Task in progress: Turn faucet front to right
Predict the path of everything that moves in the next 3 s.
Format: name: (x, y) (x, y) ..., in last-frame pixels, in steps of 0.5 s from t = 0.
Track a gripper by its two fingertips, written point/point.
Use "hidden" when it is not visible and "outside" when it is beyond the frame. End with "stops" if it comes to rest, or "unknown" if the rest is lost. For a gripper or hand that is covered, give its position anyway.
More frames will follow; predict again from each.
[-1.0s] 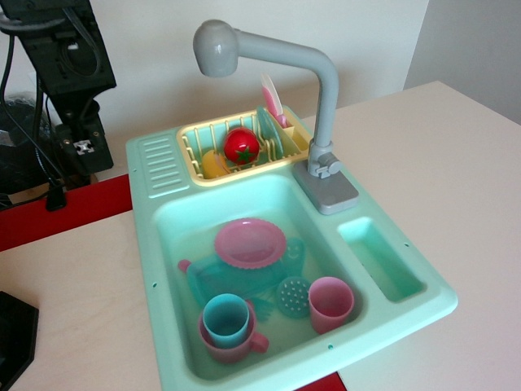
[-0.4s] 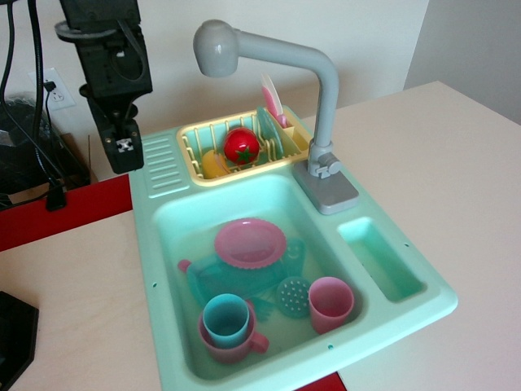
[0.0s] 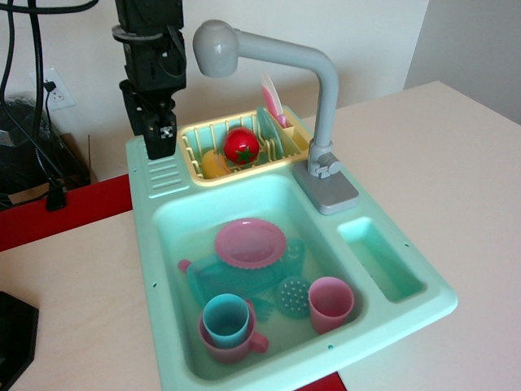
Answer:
grey toy faucet: (285, 77) (285, 78) (290, 84) (296, 88) (302, 92) stops
black robot gripper: (162, 156)/(142, 134) (192, 159)/(172, 135) (217, 172)/(197, 144) (202, 183)/(184, 152) (187, 195)/(172, 160) (141, 174)/(124, 149) (104, 176)/(87, 158)

